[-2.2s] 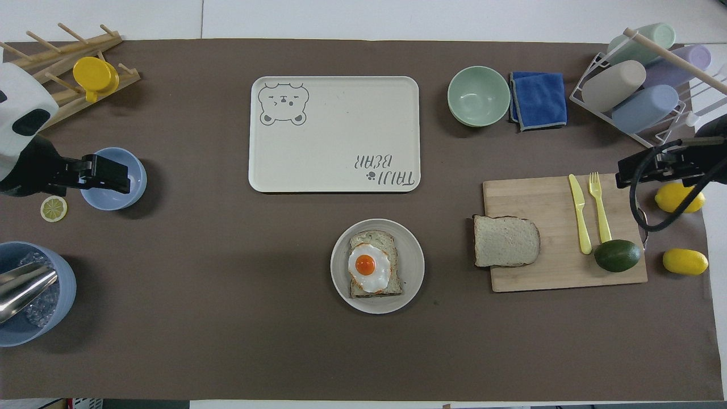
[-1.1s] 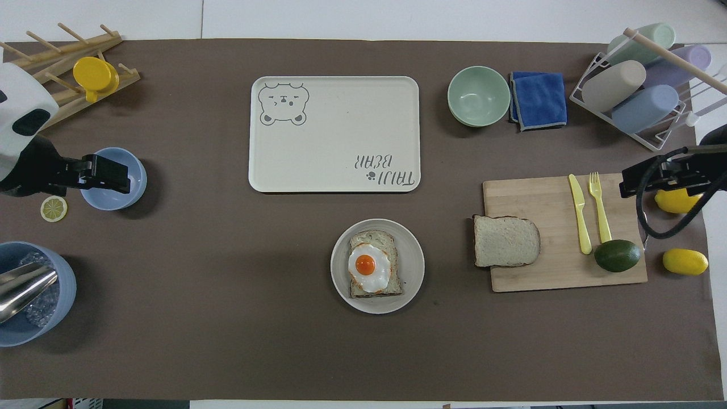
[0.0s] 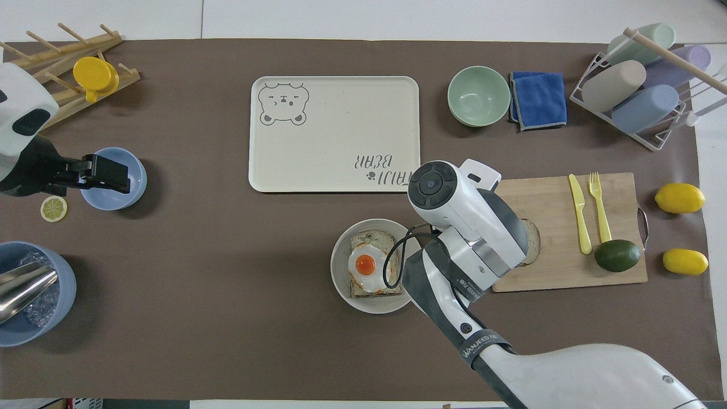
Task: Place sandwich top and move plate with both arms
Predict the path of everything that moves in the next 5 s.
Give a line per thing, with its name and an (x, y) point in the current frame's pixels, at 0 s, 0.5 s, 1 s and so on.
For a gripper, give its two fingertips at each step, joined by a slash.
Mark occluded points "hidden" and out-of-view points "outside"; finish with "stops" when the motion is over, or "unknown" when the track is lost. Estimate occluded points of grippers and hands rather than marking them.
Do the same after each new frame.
plain bread slice: (505, 241) (505, 241) (506, 241) (507, 240) (474, 241) (401, 252) (387, 252) (377, 257) stops
robot's right gripper: (495, 223)/(454, 233) (504, 230)/(465, 242) (503, 236)/(472, 246) (497, 240)/(480, 246) (467, 238)/(461, 240) (396, 251)/(392, 253) (375, 255)/(371, 256) (371, 258)/(367, 260) (368, 263)/(364, 264) (369, 255)/(340, 266) (483, 188)/(432, 189)

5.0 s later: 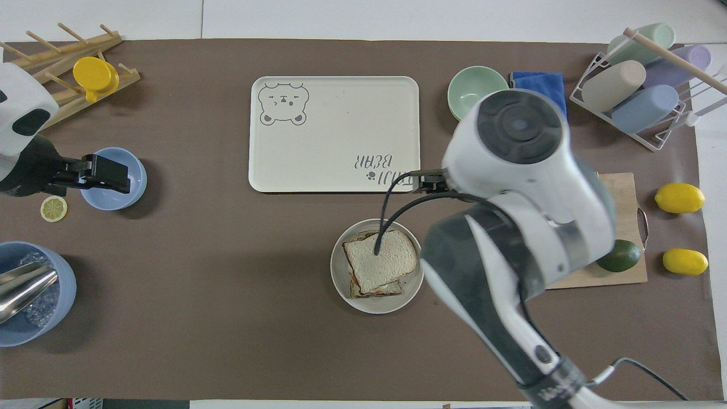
plain bread slice: (379, 260) (379, 260) (379, 260) (379, 260) (379, 260) (379, 260) (379, 260) (379, 260) (378, 256) (365, 225) (334, 155)
round white plate: (377, 266) (377, 266) (377, 266) (377, 266) (377, 266) (377, 266) (377, 266) (377, 266) (375, 262) (362, 233) (334, 165)
bread slice with fried egg: (374, 265) (374, 265) (374, 265) (374, 265) (374, 265) (374, 265) (374, 265) (374, 265) (372, 261) (359, 231) (331, 165)
robot's left gripper: (123, 184)/(62, 188) (124, 184)/(63, 188) (190, 190)/(135, 197) (287, 215)/(245, 219) (320, 243)/(283, 246) (334, 251)/(300, 256) (337, 259)/(310, 263) (339, 266)/(326, 268) (334, 267)/(333, 267) (320, 246)/(318, 247) (278, 172)/(276, 172)
robot's right gripper: (482, 188)/(430, 189) (644, 190)/(585, 187) (672, 181)/(611, 184) (673, 188)/(613, 190) (693, 190)/(633, 190) (695, 185)/(635, 185) (688, 179)/(628, 181) (690, 174)/(630, 175) stops

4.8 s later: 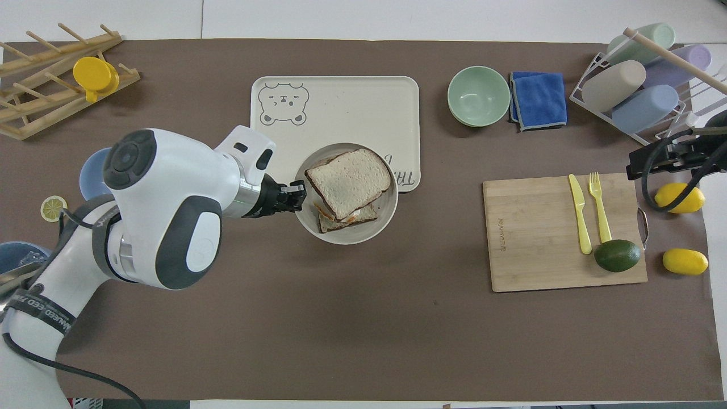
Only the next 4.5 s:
plain bread slice: (348, 183) (322, 125) (328, 112) (335, 117) stops
round white plate: (346, 193) (322, 135) (326, 122) (332, 126) stops
bread slice with fried egg: (343, 192) (320, 135) (324, 122) (330, 126) stops
robot's left gripper: (294, 198)/(293, 199) (275, 145)/(273, 145) (281, 128)/(279, 129) (287, 132)/(286, 132) (288, 132)/(282, 134) (267, 105)/(231, 115) (170, 94)/(122, 105) (123, 161)/(65, 170) (125, 202)/(68, 208) (118, 199)/(59, 205)
robot's right gripper: (693, 171)/(632, 173) (692, 171)/(631, 173) (693, 171)/(632, 173) (693, 171)/(632, 173) (693, 171)/(632, 173) (693, 172)/(632, 174) (589, 167)/(531, 178) (605, 178)/(544, 187) (657, 184)/(594, 186) (678, 187)/(614, 186)

